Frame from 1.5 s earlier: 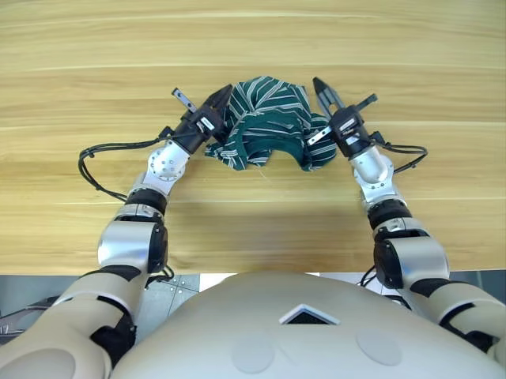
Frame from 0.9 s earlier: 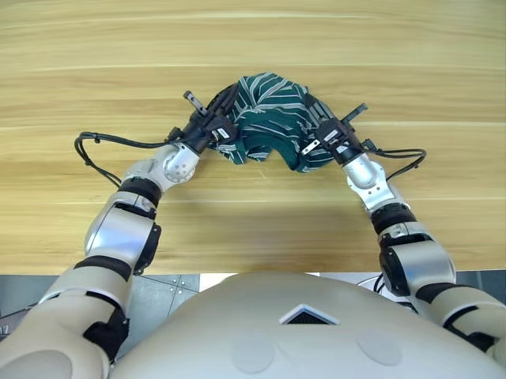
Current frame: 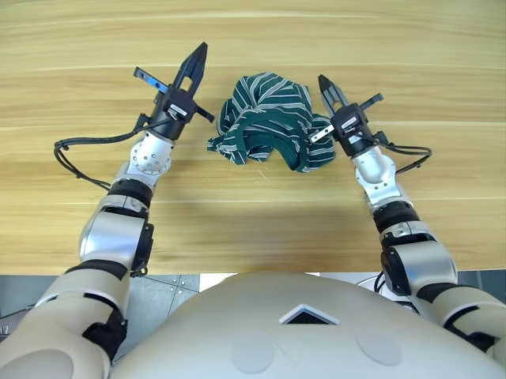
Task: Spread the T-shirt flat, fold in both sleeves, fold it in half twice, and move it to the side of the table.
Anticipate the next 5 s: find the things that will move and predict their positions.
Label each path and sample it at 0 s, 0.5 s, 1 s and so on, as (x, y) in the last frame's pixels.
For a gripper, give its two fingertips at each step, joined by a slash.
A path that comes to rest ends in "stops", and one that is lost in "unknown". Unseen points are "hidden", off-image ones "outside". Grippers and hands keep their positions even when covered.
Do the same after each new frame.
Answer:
green striped T-shirt: (271, 121) (272, 121) (272, 121) (277, 120) (270, 133) (269, 133) (269, 133) (269, 133) (267, 133) stops
left gripper: (203, 43)/(206, 44) (215, 65)/(217, 67) (226, 88)/(229, 90) (244, 90)/(246, 93) (206, 87)/(208, 89) (222, 110)/(223, 122) (239, 133)/(239, 156) (255, 156)/(255, 189) (256, 159)/(251, 203) (245, 156)/(240, 183) (243, 167)/(241, 172)
right gripper: (322, 75)/(319, 77) (314, 86)/(312, 88) (307, 97)/(304, 99) (317, 93)/(314, 96) (387, 77)/(383, 79) (375, 101)/(369, 108) (364, 125)/(355, 137) (353, 149)/(341, 166) (354, 139)/(346, 156) (342, 141)/(335, 156) (337, 153)/(335, 157)

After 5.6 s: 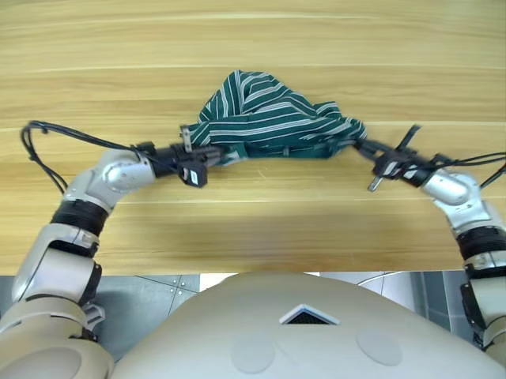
green striped T-shirt: (269, 122) (301, 158) (301, 114) (278, 23) (288, 78) (279, 130) (280, 138) (281, 140) (283, 140) (285, 140) (290, 144)
left gripper: (226, 149)/(226, 154) (175, 147)/(169, 158) outside outside (212, 160)/(213, 165) (219, 200)/(218, 206) (218, 192)/(218, 218) (202, 136)/(211, 172) (218, 163)/(218, 168) (217, 166)/(216, 169) (211, 160)/(211, 164)
right gripper: (354, 140)/(352, 144) outside outside outside (399, 77)/(396, 81) (353, 191)/(352, 196) (353, 202)/(348, 216) (370, 174)/(364, 196) (362, 158)/(361, 162) (355, 168)/(354, 171) (374, 182)/(374, 185)

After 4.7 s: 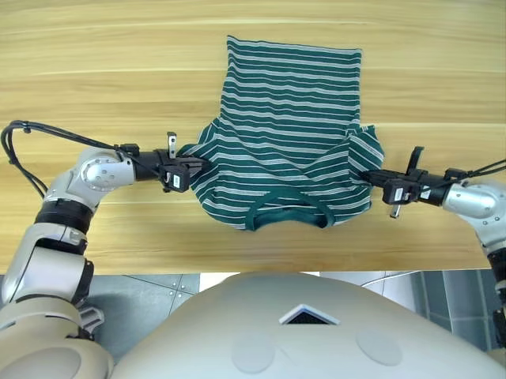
green striped T-shirt: (286, 141) (294, 148) (294, 148) (295, 148) (305, 153) (311, 156) (311, 157) (311, 158) (307, 160) (301, 163) (296, 162)
left gripper: (211, 162)/(210, 166) (211, 159)/(211, 163) (206, 151)/(205, 155) (204, 147)/(203, 151) (201, 141)/(200, 144) (220, 165)/(219, 168) (241, 191)/(241, 195) (242, 187)/(241, 191) (235, 188)/(234, 192) (226, 190)/(225, 194) (226, 180)/(225, 189)
right gripper: (360, 173)/(359, 176) (387, 189)/(387, 193) (425, 177)/(424, 180) (400, 184)/(399, 187) (385, 200)/(384, 203) (389, 206)/(388, 210) (390, 210)/(390, 213) (404, 216)/(403, 219) (408, 205)/(407, 209) (410, 191)/(409, 194) (407, 182)/(407, 185)

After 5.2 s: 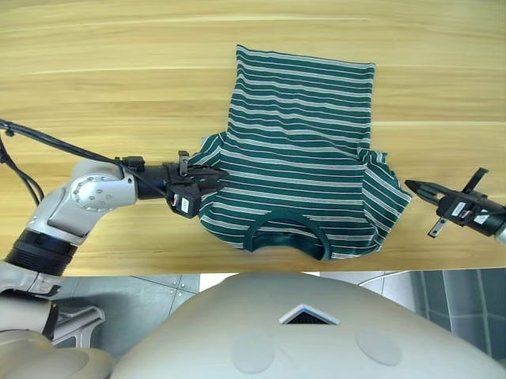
left gripper: (229, 173)/(227, 185) (168, 157)/(169, 182) (178, 159)/(179, 171) (182, 167)/(182, 170) (185, 164)/(185, 167) (195, 160)/(195, 163) (216, 151)/(215, 155) (246, 148)/(245, 152) (263, 163)/(262, 167) (268, 164)/(267, 167) (272, 163)/(270, 171)
right gripper: (406, 181)/(405, 183) (402, 179)/(402, 182) (401, 179)/(400, 182) (398, 183)/(398, 186) (398, 183)/(398, 186) (396, 183)/(395, 186) (391, 181)/(390, 184) (388, 182)/(387, 185) (387, 182)/(387, 185) (385, 180)/(384, 183) (383, 178)/(382, 182)

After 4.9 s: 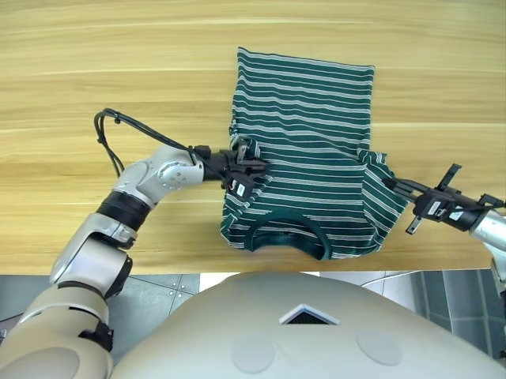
green striped T-shirt: (304, 160) (305, 172) (305, 172) (305, 172) (305, 172) (305, 172) (305, 172) (302, 171) (298, 169) stops
left gripper: (272, 164)/(270, 168) (270, 159)/(268, 185) (226, 112)/(233, 159) (236, 118)/(238, 167) (238, 117)/(241, 166) (239, 117)/(242, 166) (239, 116)/(242, 165) (241, 117)/(244, 166) (243, 119)/(245, 167) stops
right gripper: (383, 179)/(382, 182) (383, 174)/(383, 178) (401, 178)/(400, 180) (440, 194)/(429, 209) (421, 192)/(414, 208) (415, 199)/(413, 206) (409, 193)/(409, 197) (379, 187)/(379, 192) (340, 184)/(341, 192) (336, 173)/(333, 190) (333, 162)/(326, 187)

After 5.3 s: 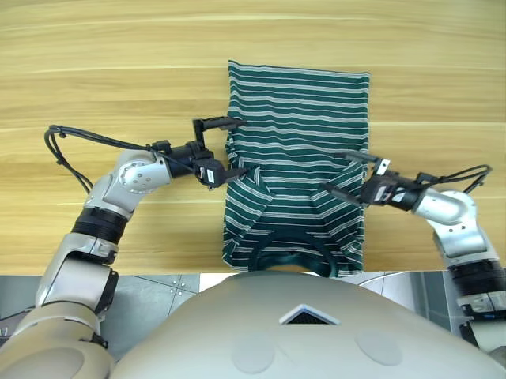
green striped T-shirt: (296, 170) (296, 169) (294, 166) (292, 163) (289, 159) (290, 158) (292, 157) (293, 156) (293, 156) stops
left gripper: (247, 122)/(250, 169) (239, 129)/(241, 176) (235, 129)/(237, 177) (233, 126)/(236, 173) (232, 123)/(234, 169) (232, 122)/(234, 168) (232, 121)/(235, 167) (232, 120)/(235, 167) (232, 120)/(235, 167) (231, 119)/(234, 166) (225, 112)/(230, 163)
right gripper: (330, 155)/(321, 186) (371, 134)/(350, 177) (383, 122)/(358, 169) (377, 114)/(352, 162) (370, 107)/(346, 155) (372, 103)/(347, 152) (375, 100)/(349, 150) (373, 99)/(347, 148) (363, 105)/(341, 151) (376, 105)/(351, 152) (377, 95)/(348, 144)

